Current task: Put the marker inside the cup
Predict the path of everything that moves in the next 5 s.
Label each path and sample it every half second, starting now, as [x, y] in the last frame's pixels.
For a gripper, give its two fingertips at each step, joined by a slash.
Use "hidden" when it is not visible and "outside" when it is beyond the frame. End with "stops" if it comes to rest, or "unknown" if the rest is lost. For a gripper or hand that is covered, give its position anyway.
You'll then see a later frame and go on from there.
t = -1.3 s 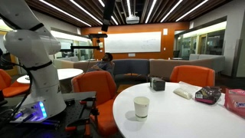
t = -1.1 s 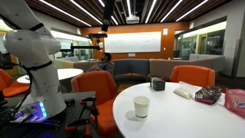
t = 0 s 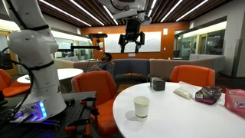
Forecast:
marker with black cap: hidden hidden hidden hidden hidden hidden hidden hidden hidden [145, 96] [142, 86]
gripper: [136, 53]/[123, 53] [142, 65]/[128, 65] [142, 71]/[128, 70] [142, 71]/[128, 70] [146, 78]/[133, 78] [149, 89]/[136, 88] [151, 96]/[138, 96] [149, 102]/[141, 102] [147, 103]/[145, 103] [146, 99]/[143, 99] [143, 90]/[140, 90]

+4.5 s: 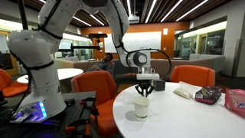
marker with black cap: [145, 97] [142, 87] [141, 81] [142, 83] [143, 88] [143, 94] [143, 99] [143, 104] [143, 109] stops
gripper: [146, 99]/[144, 100] [143, 91]/[140, 91] [143, 82]/[139, 82] [144, 82]/[140, 82] [145, 89]/[141, 89] [145, 90]/[141, 89] [146, 93]/[140, 92] [152, 85]/[137, 84] [154, 81]/[139, 80] [150, 78]/[135, 77] [147, 73]/[133, 73]

